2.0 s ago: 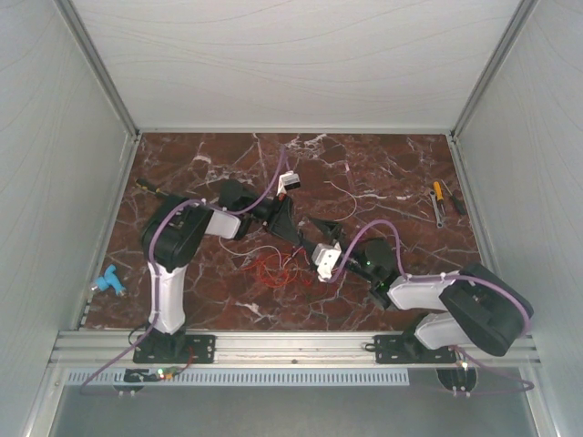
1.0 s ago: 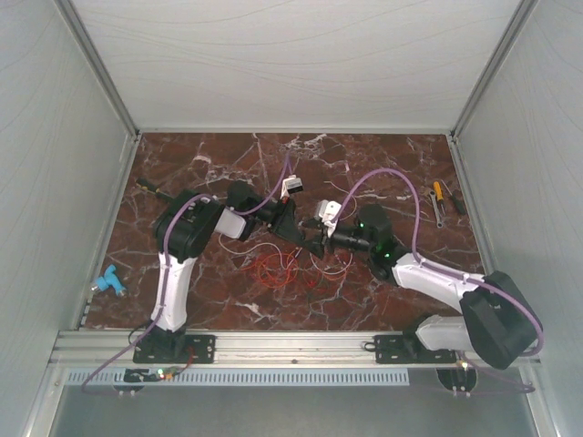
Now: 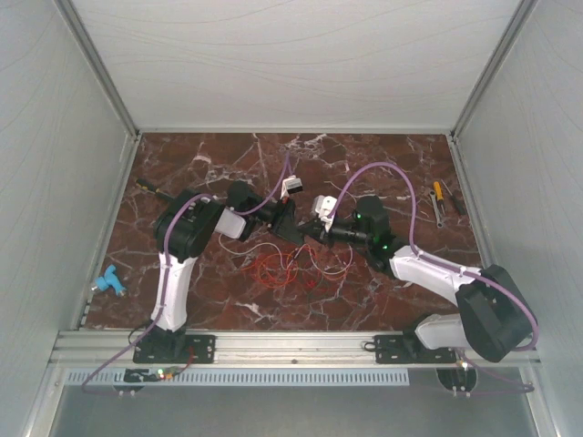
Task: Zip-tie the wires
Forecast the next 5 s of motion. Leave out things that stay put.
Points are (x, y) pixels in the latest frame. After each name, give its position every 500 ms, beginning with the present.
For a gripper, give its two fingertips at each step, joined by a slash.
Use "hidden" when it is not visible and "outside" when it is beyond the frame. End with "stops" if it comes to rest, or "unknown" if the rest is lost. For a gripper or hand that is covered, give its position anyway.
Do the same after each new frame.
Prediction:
robot's left gripper: (303, 244)/(303, 244) (305, 246)/(305, 246) (305, 246)/(305, 246) (308, 245)/(308, 245) (309, 244)/(309, 244) (308, 242)/(308, 242) (308, 244)/(308, 244) (307, 248)/(307, 248) (311, 246)/(311, 246) (315, 243)/(315, 243) (315, 250)/(315, 250)
robot's right gripper: (298, 229)/(298, 229) (298, 225)/(298, 225) (301, 222)/(304, 214) (303, 229)/(306, 222) (303, 230)/(305, 226) (303, 228)/(303, 228) (303, 227)/(303, 227) (302, 219)/(307, 209) (302, 199)/(315, 204) (303, 220)/(315, 228) (311, 232)/(318, 236)

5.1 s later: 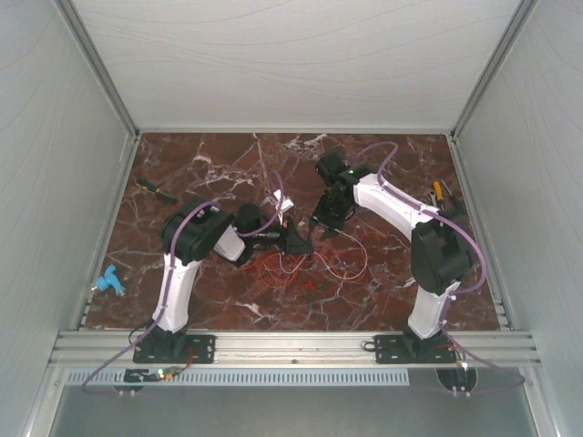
robot's left gripper: (315, 250)/(315, 250) (315, 248)/(315, 248) (314, 249)/(314, 249) (314, 249)/(314, 249) (314, 249)/(314, 249) (314, 248)/(314, 248) (311, 250)/(311, 253) (300, 238)/(303, 252) (295, 223)/(296, 244) (302, 234)/(297, 261) (315, 245)/(311, 259)
robot's right gripper: (311, 234)/(318, 238) (310, 241)/(316, 246) (307, 230)/(311, 236) (308, 236)/(312, 242) (306, 239)/(308, 242) (307, 241)/(307, 241) (309, 248)/(309, 248) (311, 244)/(311, 244) (314, 242)/(314, 242) (317, 256)/(317, 256) (317, 257)/(317, 257)

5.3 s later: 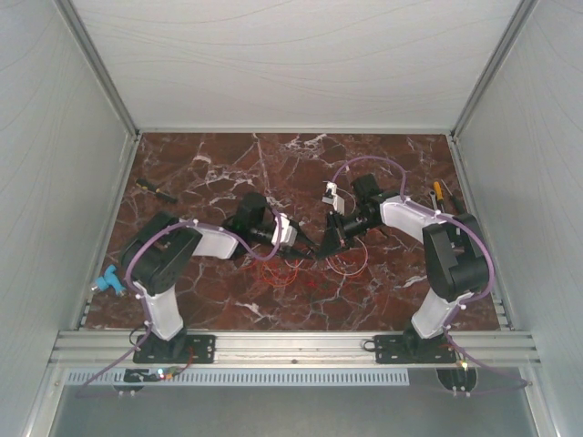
black zip tie: (314, 252) (315, 253) (319, 256) (322, 257) (321, 256) (320, 252) (322, 248) (322, 247) (322, 246) (314, 259) (309, 269)
robot's left gripper: (318, 249)/(315, 258) (320, 256)/(320, 258) (320, 257)/(320, 257) (318, 258)/(318, 259) (317, 257)/(317, 258) (320, 252)/(320, 252) (322, 249)/(322, 249) (322, 248)/(322, 249) (321, 248)/(321, 248) (318, 253)/(317, 256) (321, 242)/(310, 270)
robot's right gripper: (316, 258)/(316, 258) (316, 258)/(316, 258) (320, 259)/(320, 259) (327, 263)/(327, 263) (331, 264)/(331, 264) (326, 251)/(335, 256) (320, 245)/(324, 248) (320, 243)/(320, 243) (326, 240)/(326, 240) (327, 242)/(333, 243) (328, 238)/(336, 240)

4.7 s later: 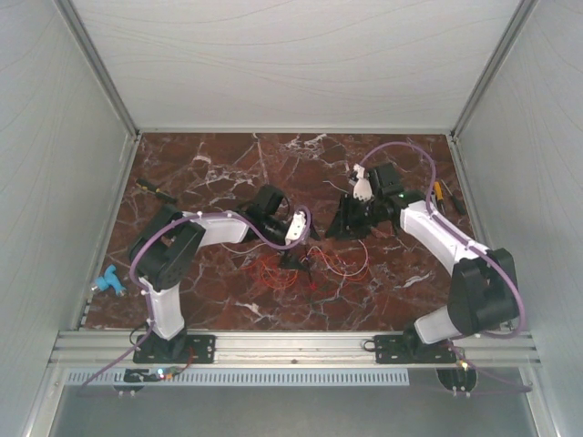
robot's left gripper: (321, 242)/(311, 270) (319, 237)/(310, 267) (283, 228)/(293, 242) (259, 220)/(279, 225) (248, 220)/(272, 223) (247, 221)/(271, 225) (247, 223)/(271, 227) (247, 223)/(271, 227) (248, 223)/(271, 229) (266, 247)/(282, 258) (290, 267)/(297, 275)
robot's right gripper: (327, 236)/(333, 238) (327, 236)/(334, 238) (317, 253)/(324, 252) (315, 271)/(343, 265) (311, 258)/(326, 258) (307, 269)/(317, 268) (307, 269)/(313, 269) (309, 269)/(310, 269) (309, 268)/(309, 268) (310, 261)/(311, 261) (314, 264)/(314, 264)

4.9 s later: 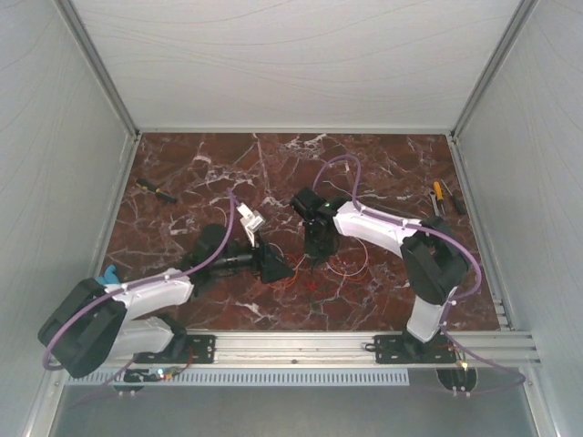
black zip tie: (312, 265) (315, 262) (314, 263) (315, 264) (316, 264) (316, 264) (316, 265) (313, 269) (312, 274) (311, 281) (308, 285)
robot's left gripper: (287, 261)/(295, 271) (302, 283)/(311, 286) (303, 275)/(312, 281) (309, 276)/(317, 282) (315, 271)/(322, 275) (318, 274)/(322, 277) (321, 276)/(321, 276) (316, 281)/(316, 281) (315, 286)/(315, 286) (307, 310)/(307, 310) (298, 320)/(298, 320)

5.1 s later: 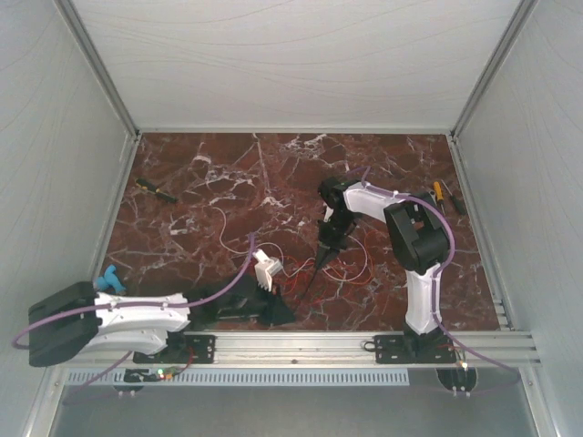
robot's left gripper: (296, 319)/(296, 319) (286, 314)/(286, 314) (287, 299)/(287, 299) (266, 230)/(288, 236) (237, 161)/(266, 165) (217, 187)/(248, 194) (190, 231)/(218, 232) (188, 210)/(214, 210) (192, 208)/(218, 212) stops
robot's right gripper: (318, 267)/(319, 267) (317, 270)/(317, 270) (317, 263)/(320, 264) (300, 214)/(324, 224) (335, 154)/(365, 152) (381, 186)/(417, 183) (391, 230)/(422, 232) (393, 216)/(422, 217) (390, 214)/(418, 214) (374, 212)/(401, 210) (375, 213)/(402, 211)

